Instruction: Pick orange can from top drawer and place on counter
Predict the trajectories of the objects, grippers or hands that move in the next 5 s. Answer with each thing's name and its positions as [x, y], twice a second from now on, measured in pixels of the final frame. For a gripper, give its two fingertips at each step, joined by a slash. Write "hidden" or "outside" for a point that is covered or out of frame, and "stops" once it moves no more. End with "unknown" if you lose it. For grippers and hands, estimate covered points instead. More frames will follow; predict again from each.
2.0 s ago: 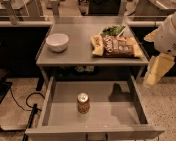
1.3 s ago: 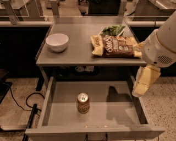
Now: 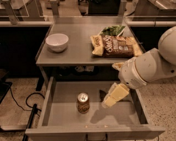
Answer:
robot gripper: [104, 105]/[112, 66] [101, 107]/[110, 67] [92, 110]/[100, 73] [88, 113]/[96, 77] [86, 113]/[94, 78] [84, 113]/[92, 81] [83, 114]/[90, 83] [81, 115]/[89, 84] [80, 116]/[87, 85] [78, 116]/[85, 86] [77, 117]/[84, 87]

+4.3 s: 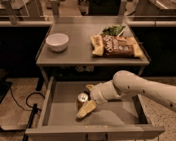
orange soda can: [83, 103] [83, 103] [83, 103] [83, 103] [83, 103] [83, 98] [83, 86] [83, 77] [84, 67] [86, 55] [91, 38]
robot gripper: [78, 116]/[86, 86] [77, 117]/[85, 87] [77, 117]/[84, 88] [77, 110]/[82, 92] [77, 107]/[81, 93] [76, 101]/[81, 88] [75, 88]/[80, 76] [75, 78]/[80, 66] [75, 69]/[81, 56] [77, 56]/[83, 44] [82, 38]/[88, 27]

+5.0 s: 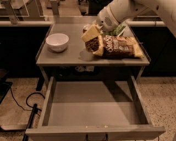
orange soda can: [91, 38] [89, 37] [85, 31] [80, 26] [80, 24] [77, 24] [74, 24] [77, 25] [78, 27] [77, 29] [77, 31]
robot gripper: [82, 38]/[88, 27] [80, 36]/[86, 26] [77, 30]/[82, 20] [72, 25]/[77, 15] [71, 23]/[76, 14] [68, 23]/[74, 14] [65, 22]/[71, 14] [69, 24]/[75, 15] [70, 25]/[75, 17] [69, 27]/[75, 19] [69, 29]/[74, 21]

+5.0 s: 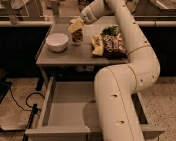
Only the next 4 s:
orange soda can: [77, 31] [78, 31] [78, 32] [77, 33] [77, 36] [76, 37] stops
robot gripper: [69, 29]/[74, 21] [70, 30]/[75, 22] [70, 30]/[75, 22] [70, 32]/[75, 24] [70, 34]/[75, 26] [69, 36]/[74, 28] [69, 36]/[74, 28] [69, 37]/[75, 27] [70, 41]/[77, 25]

